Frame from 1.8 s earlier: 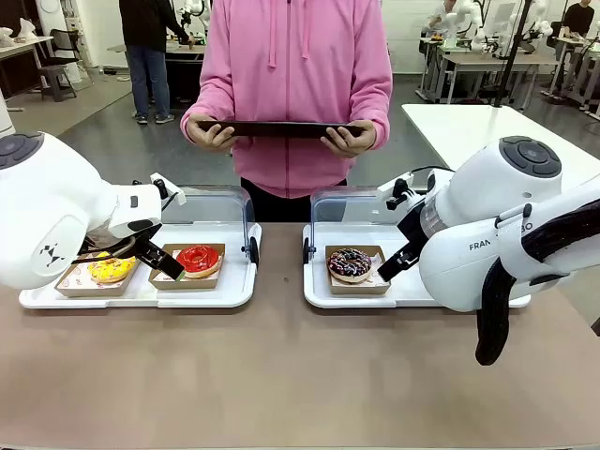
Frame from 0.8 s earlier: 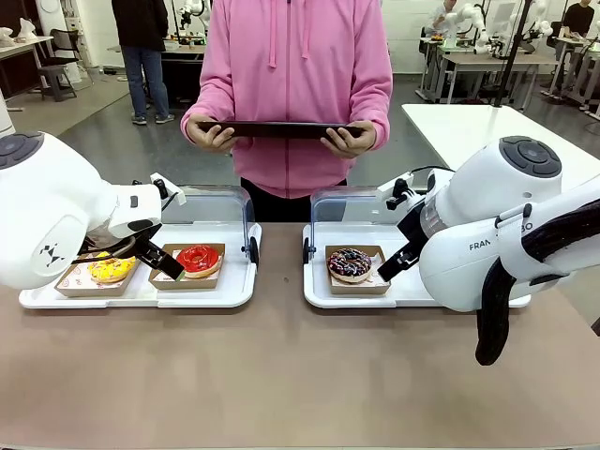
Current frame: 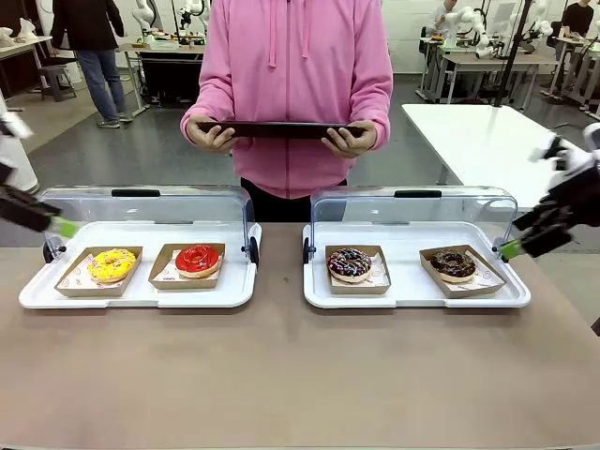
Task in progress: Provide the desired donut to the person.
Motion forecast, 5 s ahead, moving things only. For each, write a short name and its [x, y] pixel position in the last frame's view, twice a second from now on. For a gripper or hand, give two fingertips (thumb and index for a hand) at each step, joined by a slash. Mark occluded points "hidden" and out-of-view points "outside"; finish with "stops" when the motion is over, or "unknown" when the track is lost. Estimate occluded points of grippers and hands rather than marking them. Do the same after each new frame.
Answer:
dark brown serving tray: [280, 130] [280, 130] [280, 130] [280, 130] [279, 130] [278, 130] [269, 129] [255, 129] [241, 128] [255, 128] [273, 128]
hand on the left: [214, 120]/[219, 127] [214, 121]/[219, 128] [214, 121]/[220, 128] [214, 121]/[220, 128] [212, 121]/[219, 128] [211, 120]/[217, 128] [201, 120]/[208, 128] [186, 121]/[194, 128] [172, 122]/[180, 128] [188, 122]/[195, 129] [208, 122]/[215, 129]
hand on the right: [349, 124]/[340, 130] [349, 125]/[340, 130] [349, 125]/[340, 130] [349, 125]/[340, 130] [347, 124]/[339, 130] [346, 124]/[338, 130] [345, 134]/[342, 143] [346, 151]/[349, 167] [346, 168]/[356, 190] stops
robot's left gripper: [83, 234]/[68, 218] outside outside outside stops
robot's right gripper: [512, 229]/[498, 253] [534, 200]/[528, 220] [530, 189]/[526, 209] [530, 188]/[526, 208] [529, 188]/[525, 210] [532, 190]/[528, 211] [532, 190]/[528, 212] [532, 190]/[528, 212] [532, 190]/[528, 212] [530, 190]/[526, 212] [434, 189]/[434, 226]

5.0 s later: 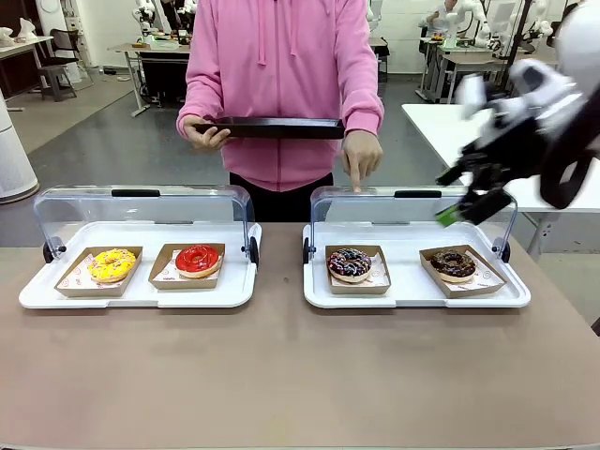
sprinkled chocolate donut in cardboard box: [357, 269] [357, 269] [357, 269] [357, 269] [357, 269] [357, 269] [357, 268] [364, 261] [392, 236] [413, 212] [415, 201]
hand on the right: [346, 170]/[357, 191] [346, 170]/[357, 191] [346, 170]/[357, 191] [346, 170]/[357, 191] [347, 170]/[357, 191] [347, 170]/[357, 191] [345, 170]/[356, 191] [344, 170]/[356, 191] [344, 170]/[357, 190] [343, 155]/[350, 175] [341, 126]/[336, 146]
robot's right gripper: [434, 189]/[434, 226] [374, 263]/[382, 305] [369, 263]/[376, 298] [374, 262]/[381, 295] [374, 268]/[380, 295] [376, 277]/[380, 294] [378, 289]/[379, 292] [379, 283]/[379, 284] [427, 262]/[427, 263] [457, 229]/[458, 230] [452, 227]/[452, 228]

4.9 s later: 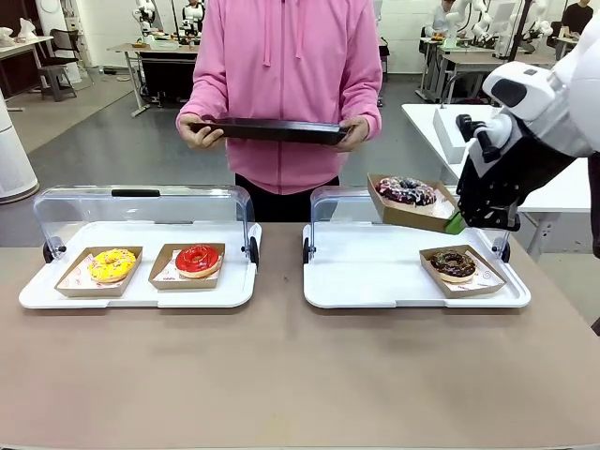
sprinkled chocolate donut in cardboard box: [414, 202] [418, 195] [418, 196] [418, 196] [418, 196] [403, 187] [342, 156] [288, 142] [298, 159] [306, 166] [307, 168]
dark brown serving tray: [270, 131] [274, 134] [269, 134] [269, 160] [268, 176] stops
hand on the left: [203, 122]/[209, 129] [215, 129]/[210, 144] [209, 125]/[205, 137] [186, 146]/[187, 160] [174, 158]/[185, 171] [175, 158]/[188, 168] stops
hand on the right: [340, 125]/[336, 145] [344, 132]/[339, 150] [344, 128]/[338, 148] [359, 153]/[358, 165] [363, 167]/[360, 176] stops
robot's right gripper: [450, 231]/[451, 232] [455, 223]/[456, 224] [455, 224]/[455, 225] [455, 224]/[455, 225] [455, 224]/[455, 225] [455, 224]/[455, 225] [366, 175]/[366, 175] [307, 155]/[307, 156] [321, 172]/[321, 173] [326, 174]/[325, 188] [329, 163]/[329, 180]

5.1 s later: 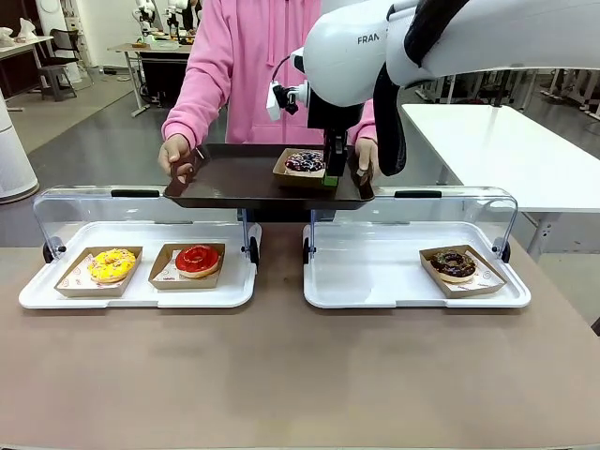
sprinkled chocolate donut in cardboard box: [307, 168] [307, 168] [309, 162] [311, 150] [307, 147] [307, 145] [308, 143] stops
dark brown serving tray: [270, 177] [270, 177] [273, 171] [280, 157] [277, 153] [276, 151] [276, 149] [276, 147] stops
hand on the left: [174, 158]/[190, 167] [174, 158]/[190, 167] [182, 153]/[196, 161] [199, 142]/[208, 147] [206, 138]/[215, 142] [205, 135]/[217, 140] [203, 134]/[216, 139] stops
hand on the right: [363, 169]/[362, 179] [363, 169]/[362, 179] [362, 162]/[361, 173] [358, 150]/[357, 160] [352, 147]/[352, 157] [351, 142]/[350, 155] [351, 140]/[350, 153] [350, 139]/[350, 151] stops
robot's right gripper: [330, 163]/[330, 183] [331, 161]/[333, 191] [329, 158]/[332, 187] [329, 158]/[332, 188] [329, 158]/[332, 187] [329, 158]/[332, 187] [330, 157]/[332, 187] [410, 133]/[415, 159] [495, 144]/[496, 168] [500, 149]/[498, 169] [499, 153]/[498, 171]

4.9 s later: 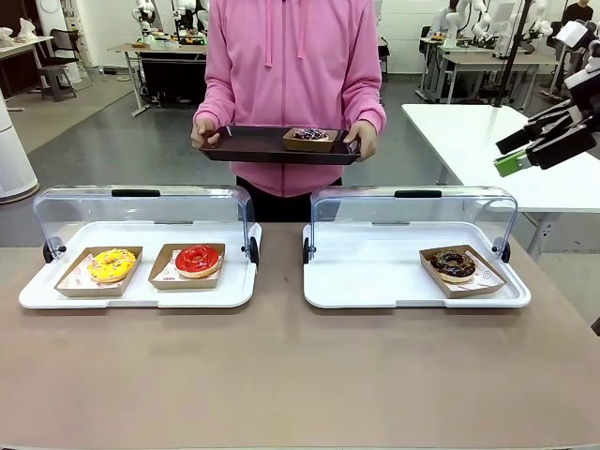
sprinkled chocolate donut in cardboard box: [310, 140] [313, 140] [315, 141] [324, 139] [337, 140] [337, 141] [326, 141] [315, 141] stops
dark brown serving tray: [280, 145] [283, 145] [285, 145] [295, 145] [307, 146] [307, 147] [297, 148] [286, 148] stops
hand on the left: [202, 131]/[217, 137] [204, 131]/[220, 137] [206, 130]/[222, 136] [206, 155]/[202, 167] [204, 173]/[186, 188] [202, 173]/[186, 188] [200, 171]/[186, 188] stops
hand on the right: [346, 141]/[351, 150] [349, 143]/[353, 151] [354, 147]/[357, 154] [363, 148]/[368, 154] [376, 148]/[382, 154] [376, 148]/[381, 154] [365, 148]/[370, 155] [353, 147]/[359, 156] stops
robot's left gripper: outside outside outside outside outside outside outside [19, 229]/[19, 196] [98, 289]/[122, 248] [142, 310]/[154, 272] [151, 301]/[159, 265]

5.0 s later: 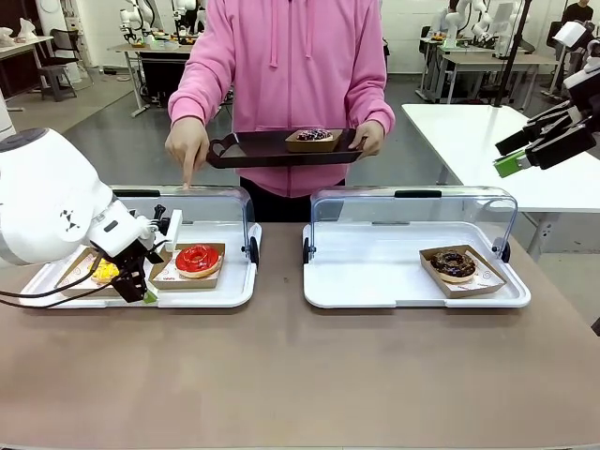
red glazed donut in cardboard box: [188, 266] [188, 266] [188, 266] [187, 266] [185, 264] [171, 256] [138, 241] [94, 222] [88, 215] stops
hand on the left: [200, 167]/[187, 188] [200, 167]/[187, 188] [199, 167]/[186, 188] [199, 167]/[186, 188] [199, 167]/[186, 188] [198, 167]/[186, 187] [198, 166]/[186, 187] [217, 149]/[213, 168] [216, 146]/[209, 156] [204, 150]/[206, 155] [194, 153]/[204, 154]
robot's left gripper: [151, 301]/[159, 265] [162, 290]/[165, 278] [161, 286]/[161, 284] [161, 287]/[161, 287] [161, 286]/[162, 286] [148, 271]/[148, 270] [102, 260]/[102, 259] [29, 238]/[30, 237] stops

